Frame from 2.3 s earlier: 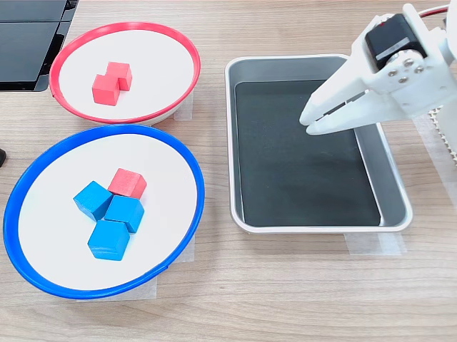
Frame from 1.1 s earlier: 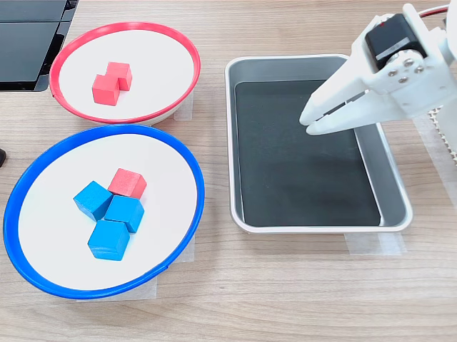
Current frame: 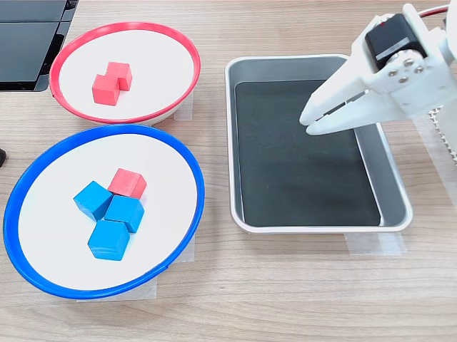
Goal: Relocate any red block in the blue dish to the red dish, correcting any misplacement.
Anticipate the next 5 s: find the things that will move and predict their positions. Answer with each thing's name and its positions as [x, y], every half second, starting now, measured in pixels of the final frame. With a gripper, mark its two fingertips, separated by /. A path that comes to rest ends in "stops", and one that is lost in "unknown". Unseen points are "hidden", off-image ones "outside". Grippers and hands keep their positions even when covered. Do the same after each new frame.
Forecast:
red block: [127, 185] [127, 185] [127, 185] [127, 185] [127, 185] [127, 185] [127, 185] [127, 185] [126, 184] [125, 184] [117, 167]
gripper: [308, 130]/[308, 130] [308, 130]/[308, 130] [308, 100]/[308, 100] [176, 94]/[176, 93] [141, 174]/[133, 168] [146, 195]/[126, 180] [145, 185]/[124, 170] [142, 195]/[121, 180] [140, 201]/[121, 185] [136, 204]/[121, 190] [130, 193]/[128, 190]

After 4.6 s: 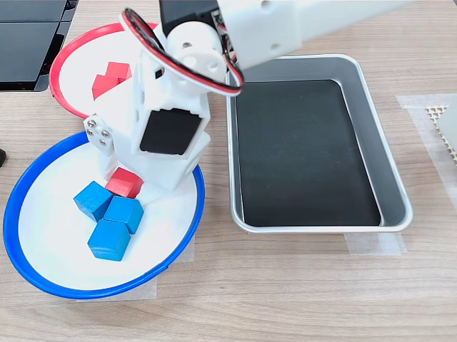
red block: [124, 184] [115, 162] [113, 114] [137, 59] [144, 67] [144, 84] [141, 89] stops
gripper: [136, 204]/[122, 191] [128, 187]/[127, 186] [121, 142]/[119, 141] [146, 71]/[145, 70] [159, 92]/[158, 92] [155, 99]/[146, 93] [150, 94]/[133, 83] [146, 29]/[146, 28] [235, 26]/[235, 25] [286, 88]/[286, 87] [295, 113]/[295, 112]

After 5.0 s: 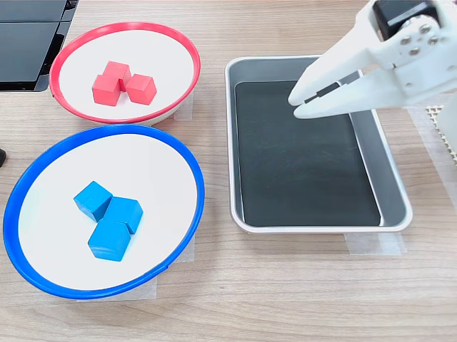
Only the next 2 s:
gripper: [295, 113]/[295, 112] [300, 129]/[300, 129] [304, 136]/[304, 136] stops

